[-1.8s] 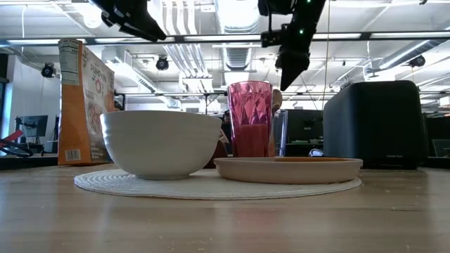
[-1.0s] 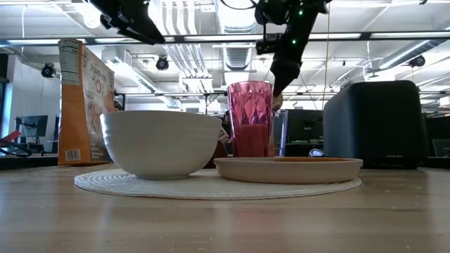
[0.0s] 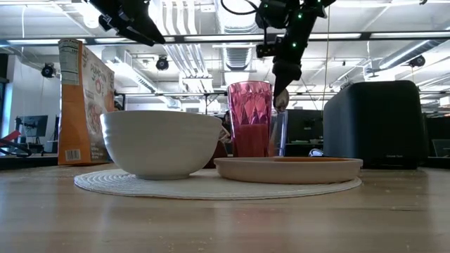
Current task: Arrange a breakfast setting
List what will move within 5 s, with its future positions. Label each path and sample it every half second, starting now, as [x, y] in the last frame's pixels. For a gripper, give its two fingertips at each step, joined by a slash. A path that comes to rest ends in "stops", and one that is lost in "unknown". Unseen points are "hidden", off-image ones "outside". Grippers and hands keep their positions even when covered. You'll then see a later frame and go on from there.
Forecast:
robot's left gripper: [154, 45]/[163, 44] [153, 45]/[163, 43] [153, 46]/[162, 45] [153, 46]/[162, 45] [152, 47]/[161, 46] [151, 49]/[160, 48] [151, 49]/[160, 48] [151, 49]/[160, 48] stops
robot's right gripper: [275, 94]/[275, 93] [275, 93]/[275, 93] [277, 95]/[277, 94] [278, 96]/[278, 94] [278, 93]/[278, 91] [293, 95]/[292, 94] [291, 93]/[290, 91] [293, 93]/[292, 91] [294, 96]/[290, 92] [289, 98]/[284, 94] [292, 102]/[287, 98]

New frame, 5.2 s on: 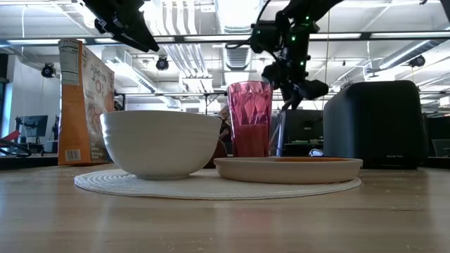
copper spoon: [277, 126] [280, 127] [278, 125] [265, 95] [253, 66] [240, 42] [224, 45] [209, 42] [196, 35] stops
robot's left gripper: [148, 51]/[157, 51] [148, 51]/[157, 51] [148, 51]/[157, 51] [148, 51]/[157, 51] [155, 56]/[164, 58] [180, 43]/[182, 46] [191, 47]/[196, 52] [201, 40]/[207, 47] [202, 33]/[209, 40] [198, 35]/[203, 41] [197, 36]/[202, 41]
robot's right gripper: [293, 108]/[287, 104] [290, 106]/[290, 106] [289, 101]/[289, 101] [281, 81]/[281, 81] [288, 52]/[288, 52] [273, 33]/[273, 33] [263, 34]/[263, 35] [249, 33]/[250, 33] [241, 22]/[241, 23] [232, 22]/[233, 23] [230, 25]/[231, 26]

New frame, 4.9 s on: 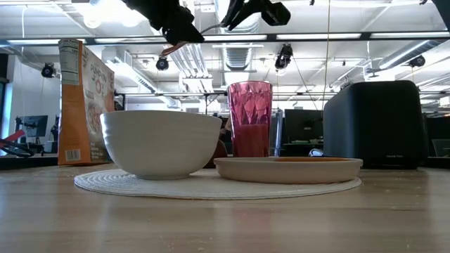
copper spoon: [193, 37] [192, 35] [191, 36] [191, 37] [186, 37] [176, 44] [108, 76] [99, 110] [90, 144] [96, 151] [95, 150]
robot's left gripper: [197, 35]/[202, 40] [199, 35]/[202, 38] [200, 35]/[202, 37] [203, 38]/[203, 38] [202, 33]/[202, 33] [180, 52]/[180, 52] [130, 84]/[130, 84] [113, 115]/[113, 115] [108, 151]/[109, 151] [128, 155]/[128, 155] [113, 158]/[114, 158]
robot's right gripper: [231, 25]/[232, 26] [229, 23]/[230, 24] [229, 22]/[230, 23] [228, 21]/[229, 22] [231, 15]/[238, 25] [250, 13]/[257, 23] [266, 27]/[271, 33] [280, 32]/[283, 35] [287, 25]/[288, 27] [283, 22]/[283, 26] [286, 9]/[283, 15]

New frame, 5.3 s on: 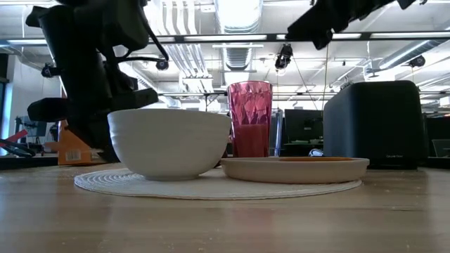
copper spoon: [95, 150] [87, 157] [82, 169] [76, 175] stops
robot's left gripper: [113, 160]/[114, 160] [106, 169]/[107, 169] [110, 164]/[111, 164] [109, 157]/[118, 156] [105, 102]/[113, 94] [102, 26]/[96, 13] [72, 43]/[63, 34] [70, 84]/[61, 80] [64, 117]/[53, 115] [11, 128]/outside outside
robot's right gripper: [290, 19]/[288, 25] [291, 36]/[288, 41] [291, 36]/[288, 41] [296, 35]/[293, 41] [309, 21]/[306, 27] [318, 38]/[312, 45] [336, 38]/[328, 46] [341, 56]/[333, 61] [336, 81]/[331, 86] [336, 85]/[331, 89] [336, 85]/[331, 89]

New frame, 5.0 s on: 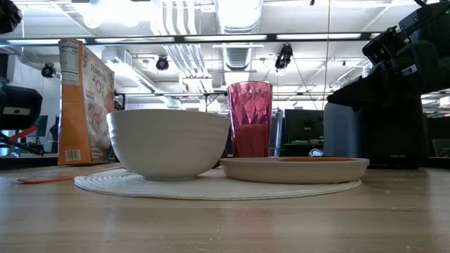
robot's left gripper: outside [29, 124]/[0, 127] [65, 62]/[46, 60] [99, 59]/[91, 55] [106, 72]/[102, 69] [110, 71]/[108, 70] [109, 75]/[106, 75] [107, 84]/[104, 84] [107, 84]/[104, 85] [107, 84]/[104, 84] [107, 80]/[104, 80]
robot's right gripper: [336, 85]/[331, 89] [336, 86]/[331, 89] [336, 86]/[331, 89] [336, 86]/[331, 89] [336, 86]/[331, 89] [336, 86]/[331, 90] [341, 51]/[336, 57] [346, 30]/[341, 37] [354, 15]/[347, 23] [356, 10]/[350, 18] [360, 6]/[353, 14]

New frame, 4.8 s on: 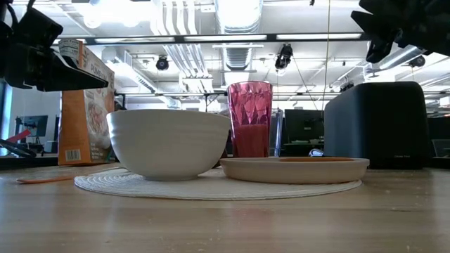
robot's left gripper: [107, 84]/[104, 84] [107, 72]/[104, 70] [107, 67]/[106, 64] stops
robot's right gripper: [359, 6]/[352, 14] [365, 4]/[358, 13] outside/[366, 3] outside/[364, 6] outside/[364, 6] outside/[364, 6] [367, 4]/[360, 12] stops

